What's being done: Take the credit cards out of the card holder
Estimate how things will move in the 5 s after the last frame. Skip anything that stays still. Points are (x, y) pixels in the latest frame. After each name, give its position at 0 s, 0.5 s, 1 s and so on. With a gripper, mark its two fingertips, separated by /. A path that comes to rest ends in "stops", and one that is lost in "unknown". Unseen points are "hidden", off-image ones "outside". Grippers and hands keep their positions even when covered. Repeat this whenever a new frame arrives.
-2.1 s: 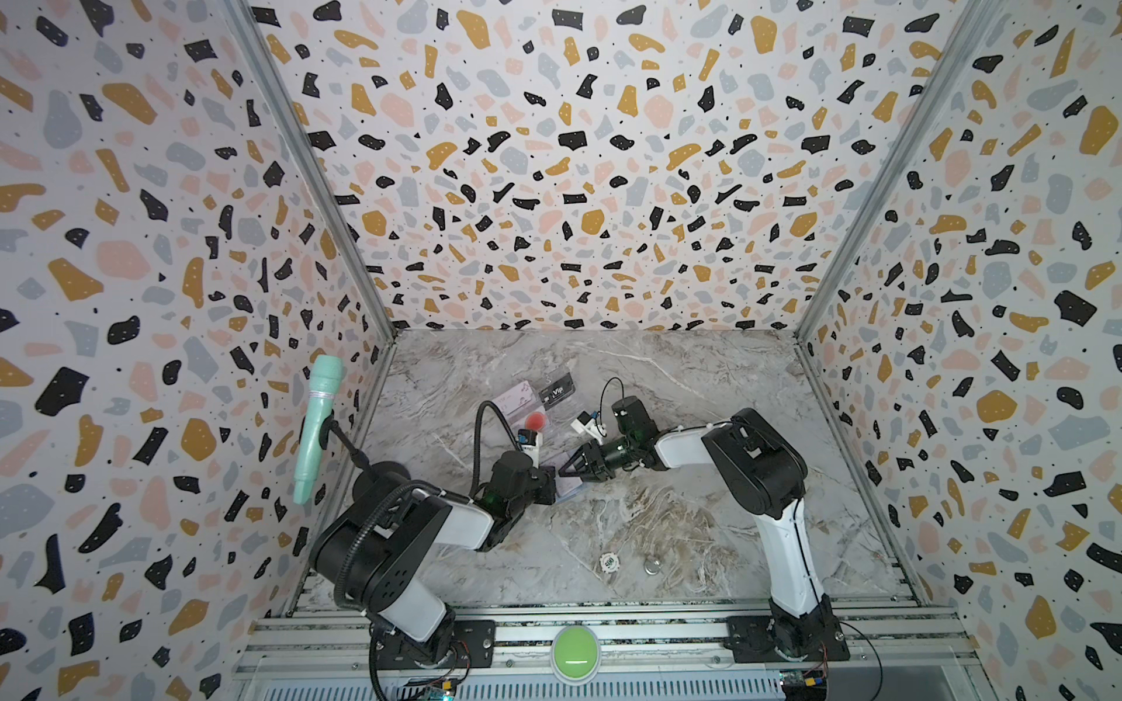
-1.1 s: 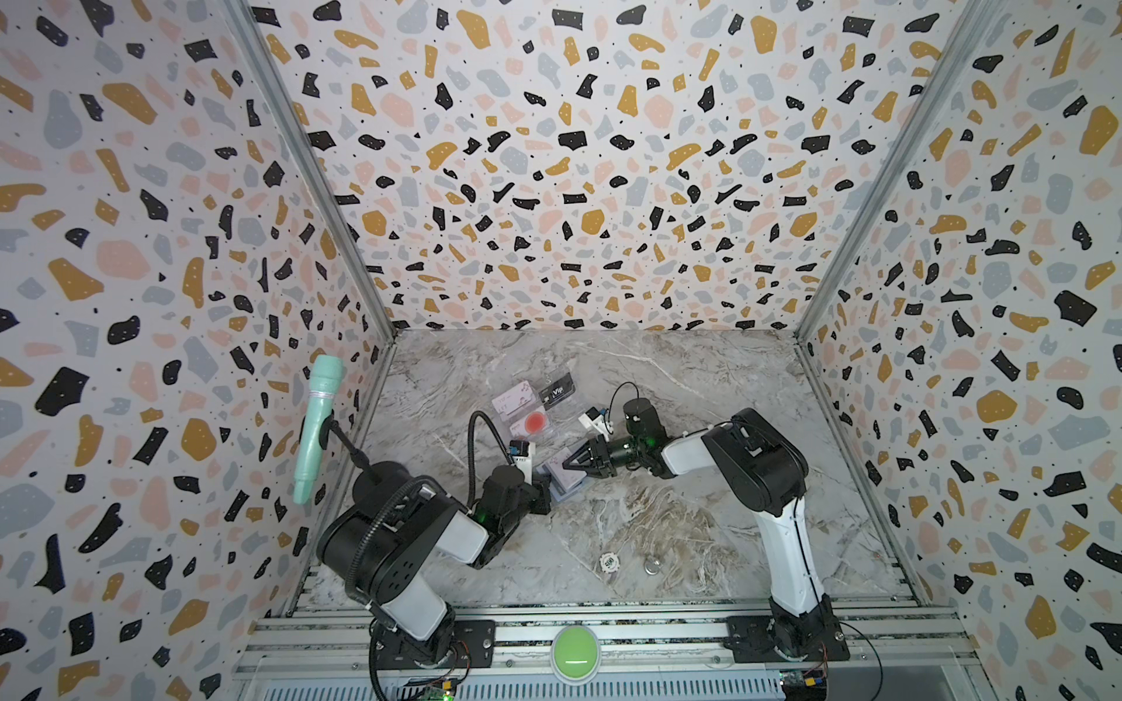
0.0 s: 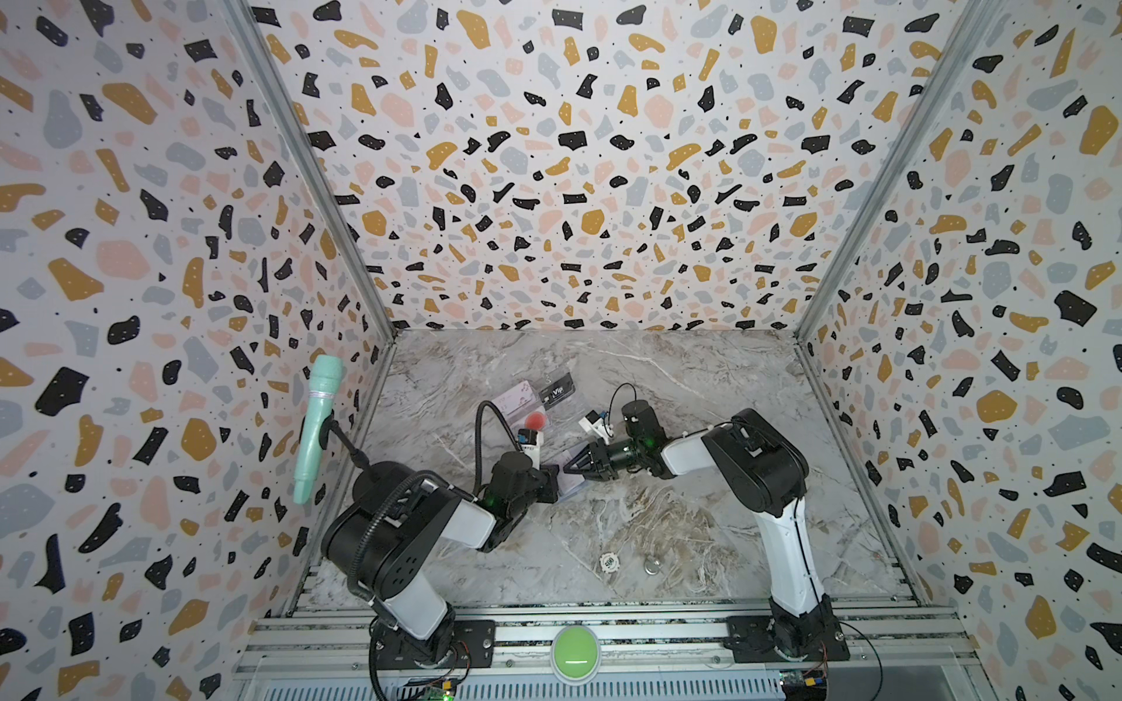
pale pink credit card: (566, 470) (566, 470) (568, 469) (572, 467) (575, 464) (574, 465) (572, 466) (572, 466) (577, 461) (596, 438) (608, 423)
robot's left gripper: (558, 468)/(558, 468) (553, 473)/(553, 473) (554, 469)/(554, 469) (555, 469)/(555, 469) (555, 470)/(555, 470) (555, 470)/(555, 470) (555, 470)/(555, 470) (555, 470)/(555, 470) (555, 470)/(555, 470) (551, 473)/(559, 474) (581, 437)/(592, 440)
robot's right gripper: (564, 470)/(567, 474) (563, 468)/(567, 472) (564, 465)/(568, 468) (571, 456)/(573, 458) (574, 449)/(576, 451) (578, 452)/(587, 453) (573, 459)/(581, 460) (575, 465)/(577, 466) (583, 460)/(584, 460) (603, 435)/(603, 435) (617, 425)/(617, 425)

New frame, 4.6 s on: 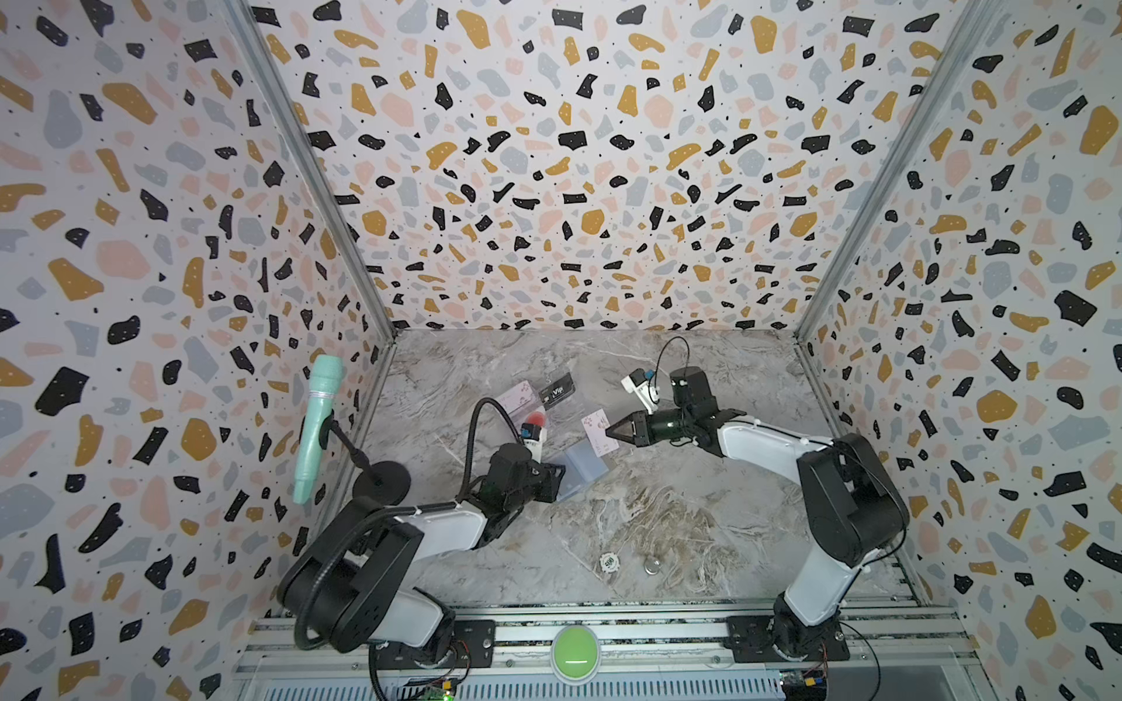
robot's left gripper: (553, 467)/(565, 469) (586, 433)/(596, 436) (594, 421)/(597, 424) (596, 422)/(597, 424) (600, 429)/(600, 429) (566, 383)/(566, 383) (521, 407)/(521, 407) (512, 398)/(512, 398) (511, 395)/(511, 395) stops
robot's right gripper: (606, 433)/(606, 433) (620, 420)/(620, 420) (618, 424)/(618, 424) (616, 425)/(616, 425) (615, 426)/(613, 422) (620, 427)/(626, 415) (629, 444)/(640, 432) (631, 452)/(643, 440) stops

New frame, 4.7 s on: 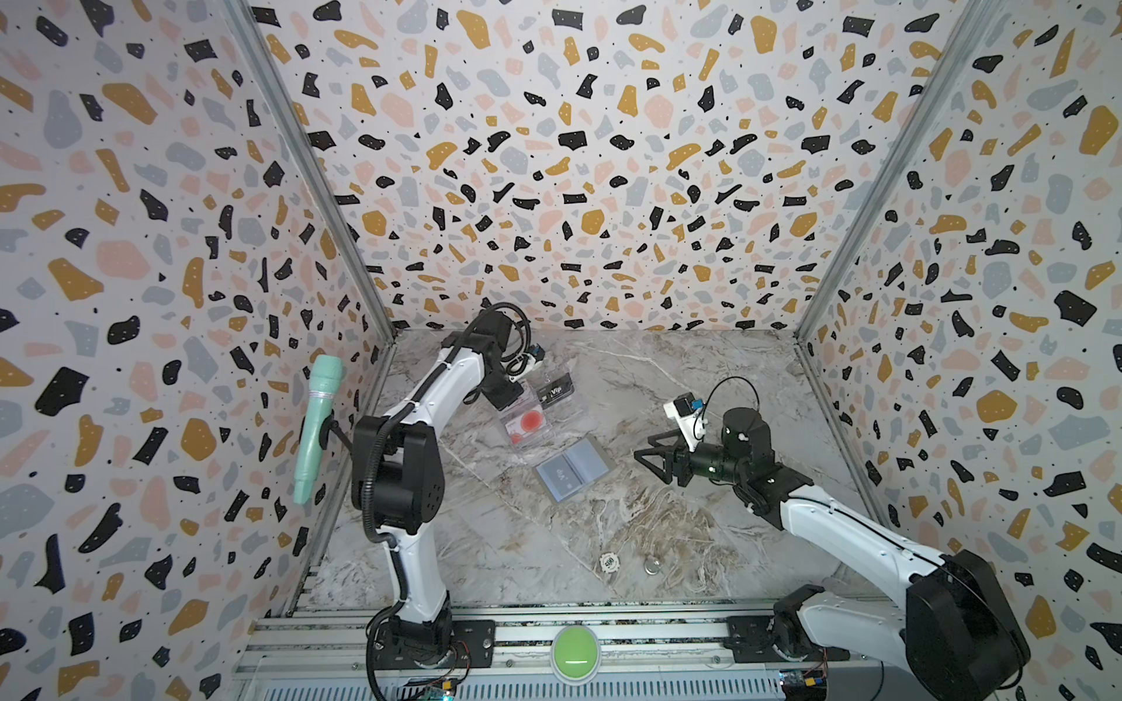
robot's left gripper: (507, 394)/(510, 398) (505, 378)/(514, 388) (499, 389)/(536, 409) (500, 469)/(539, 471) (521, 470)/(543, 469) (533, 478)/(543, 477) (528, 494)/(534, 493) stops
robot's right gripper: (636, 454)/(648, 441) (636, 453)/(650, 441) (601, 467)/(618, 448) (573, 475)/(592, 455) (565, 474)/(584, 456) (559, 477)/(577, 458) (556, 482)/(570, 465) (564, 471)/(574, 460) (567, 470)/(582, 455) (557, 480)/(574, 460) (557, 488)/(573, 469)

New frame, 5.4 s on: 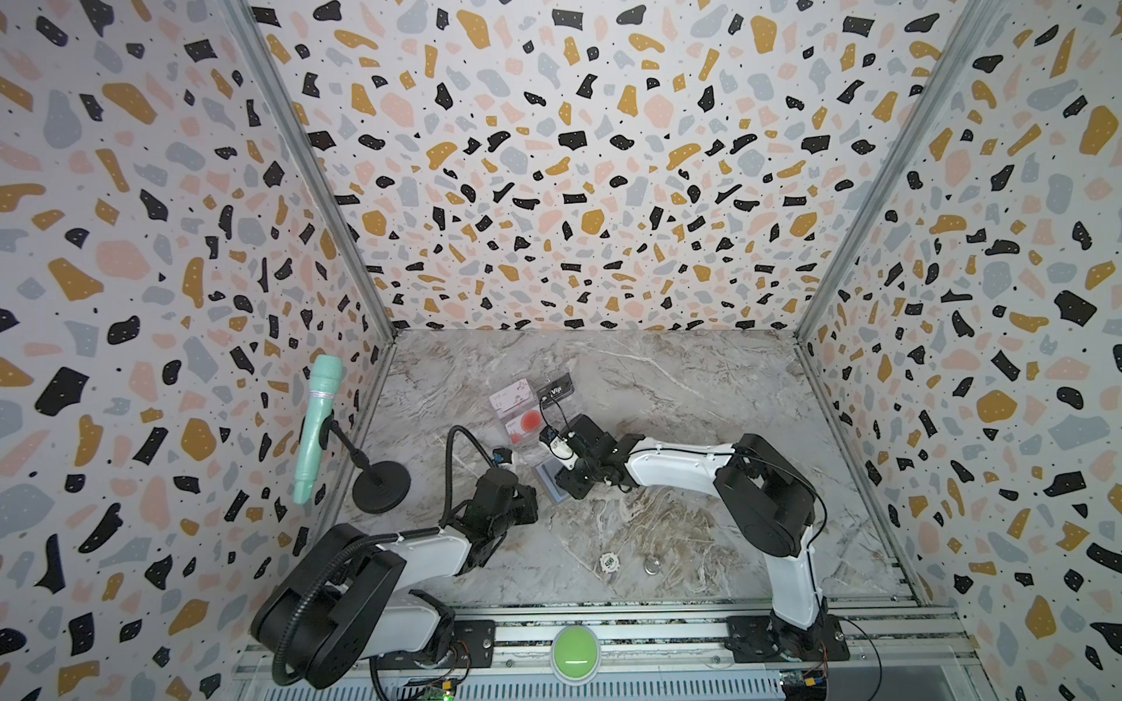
robot's right gripper: (559, 483)/(572, 467) (565, 474)/(576, 462) (561, 480)/(577, 462) (556, 487)/(572, 467) (558, 491)/(574, 470) (557, 492)/(573, 471) (559, 490)/(573, 470) (568, 479)/(580, 463) (583, 466)/(590, 458) (599, 456)/(606, 449) (617, 446)/(630, 437)

